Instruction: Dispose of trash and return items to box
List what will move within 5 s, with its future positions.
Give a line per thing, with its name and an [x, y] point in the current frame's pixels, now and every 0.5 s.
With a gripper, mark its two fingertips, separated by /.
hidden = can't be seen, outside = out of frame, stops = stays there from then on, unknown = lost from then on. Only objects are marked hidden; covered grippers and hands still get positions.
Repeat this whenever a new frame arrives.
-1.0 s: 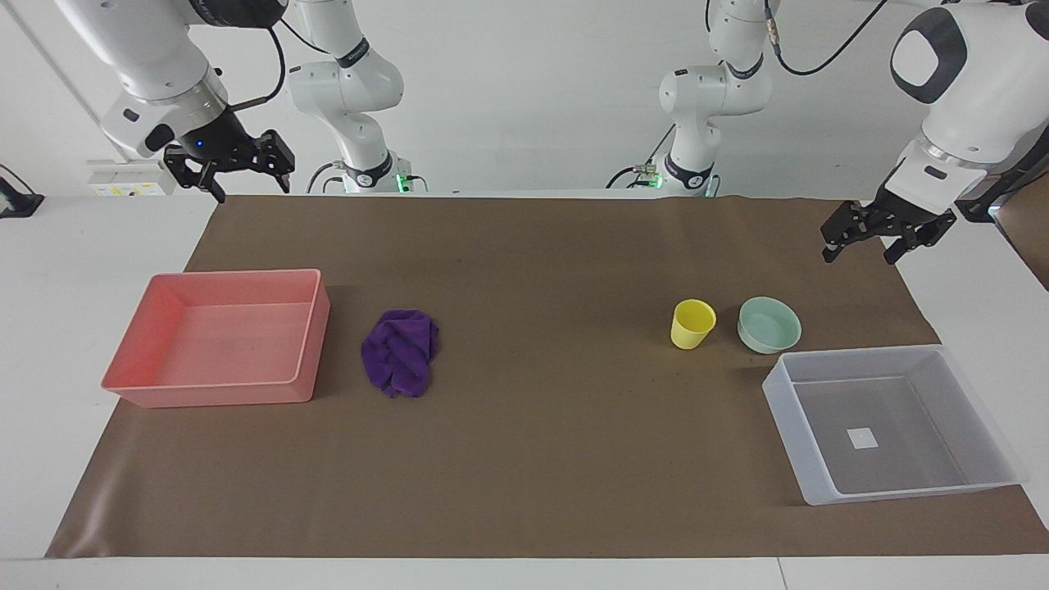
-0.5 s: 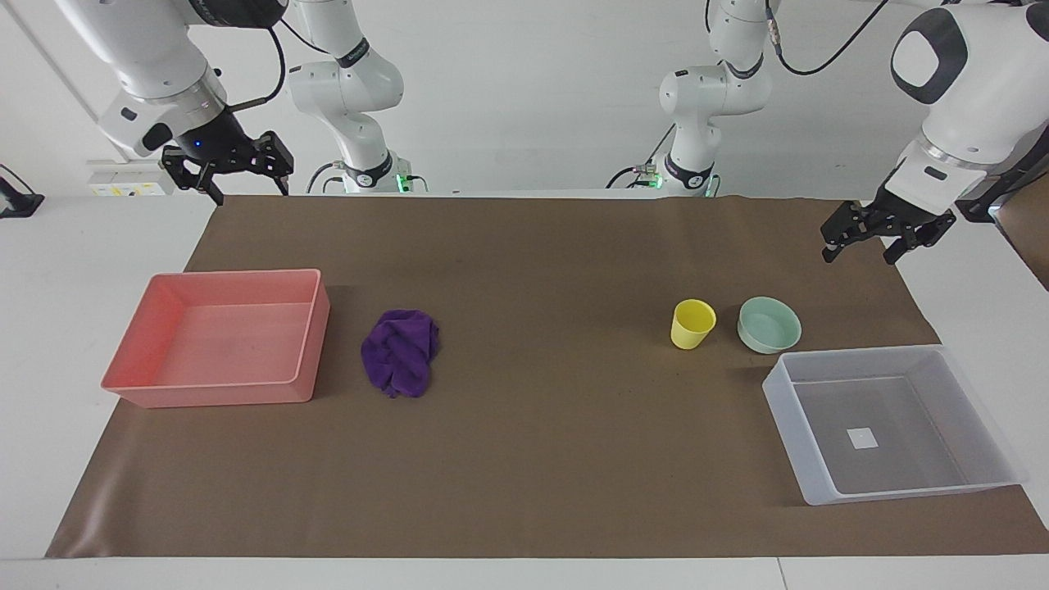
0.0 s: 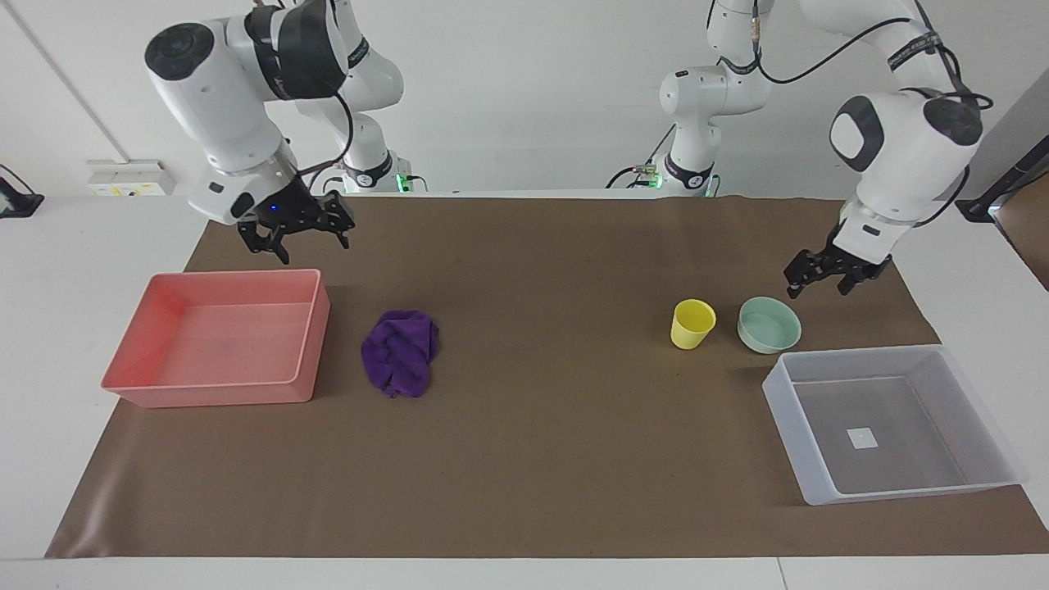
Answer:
purple cloth: [400, 352] [400, 352] [400, 354] [397, 358] [346, 333] [239, 300] [239, 313] [259, 336] stops
pale green bowl: [769, 325] [769, 324] [757, 319] [783, 298] [843, 359] [843, 418] [854, 431] stops
robot's left gripper: [796, 296]/[843, 292] [760, 316]/[798, 311] [775, 321]/[779, 320] [801, 297]/[803, 297] [874, 351]/[876, 351] [869, 413]/[873, 412] [868, 368]/[905, 357] [730, 309]/[773, 301] [703, 314]/[740, 305] [712, 319]/[718, 317] [727, 321]/[728, 320]
robot's right gripper: [288, 259]/[343, 246] [358, 332]/[406, 319] [376, 355]/[413, 344] [390, 352]/[391, 352] [334, 312]/[336, 311] [222, 272]/[223, 272] [221, 290]/[225, 290] [222, 302]/[255, 299] [234, 284]/[288, 277] [214, 234]/[272, 227] [222, 211]/[282, 202]

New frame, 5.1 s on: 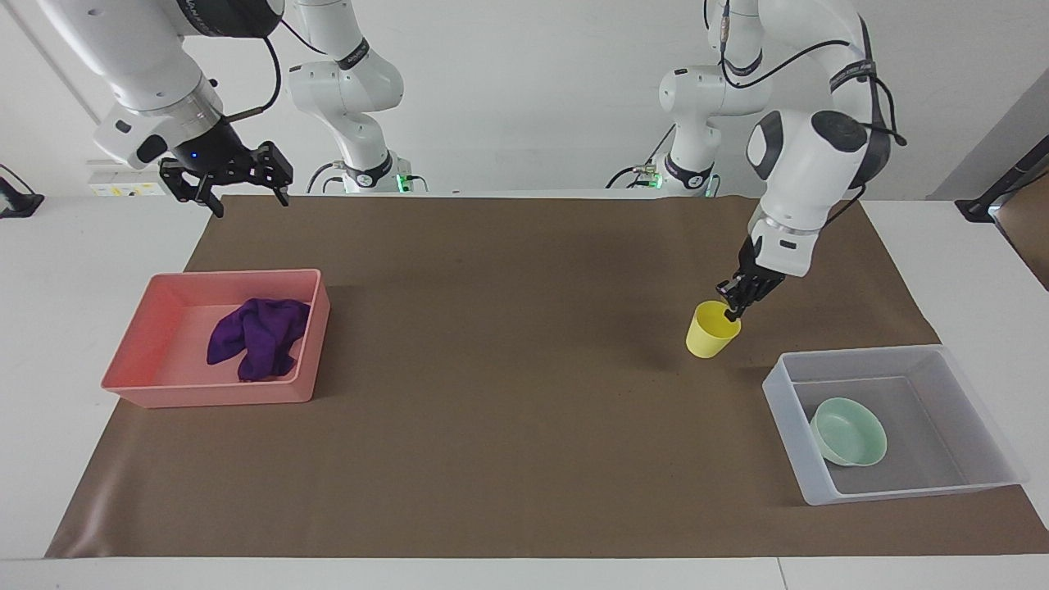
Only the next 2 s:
yellow cup: [711, 329] [814, 358] [873, 400] [858, 414] [860, 418]
robot's left gripper: [733, 319]/[734, 319] [842, 346]/[843, 346] [898, 389]/[899, 389] [871, 403]/[884, 399] [830, 315]/[879, 306]

